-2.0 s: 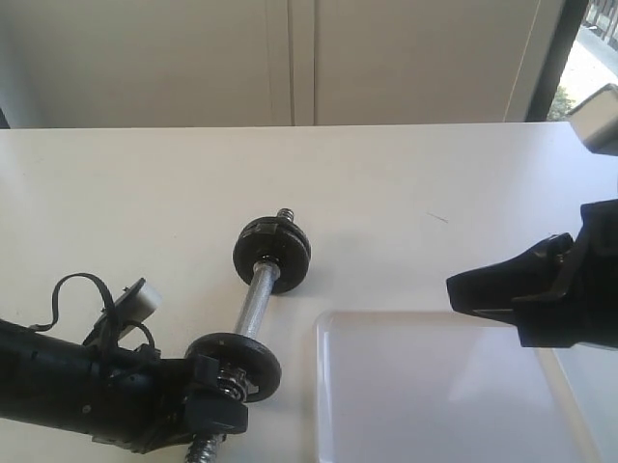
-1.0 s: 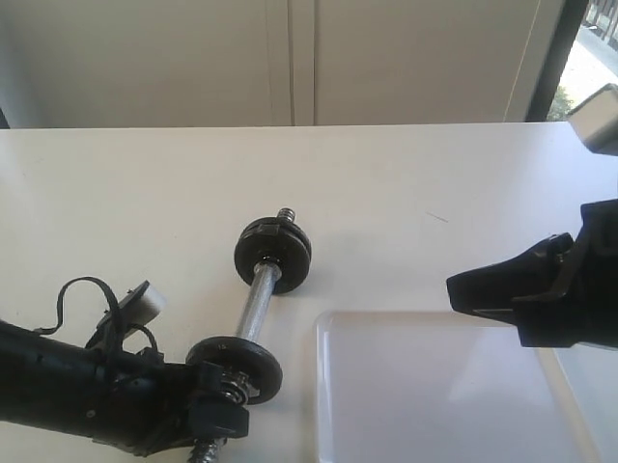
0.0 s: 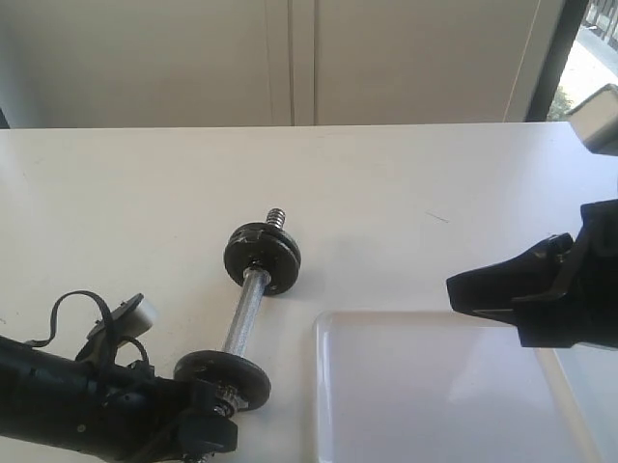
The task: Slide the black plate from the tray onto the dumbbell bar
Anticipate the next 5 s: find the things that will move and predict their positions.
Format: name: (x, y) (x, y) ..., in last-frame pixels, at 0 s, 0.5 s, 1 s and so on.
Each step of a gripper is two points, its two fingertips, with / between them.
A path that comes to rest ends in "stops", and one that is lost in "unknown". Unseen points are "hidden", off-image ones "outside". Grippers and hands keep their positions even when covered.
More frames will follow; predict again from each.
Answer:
dumbbell with black plates: (238, 336) (222, 335) (210, 334) stops
robot's left gripper: (205, 458)/(231, 444) outside/(250, 438) outside/(247, 452) outside outside/(215, 447) (91, 418)/(120, 412) outside outside outside outside outside
robot's right gripper: (449, 294)/(449, 294) (449, 295)/(449, 295) (449, 295)/(449, 295) (449, 297)/(449, 297) (449, 297)/(449, 297) (449, 298)/(449, 298) (581, 227)/(582, 227) outside stops

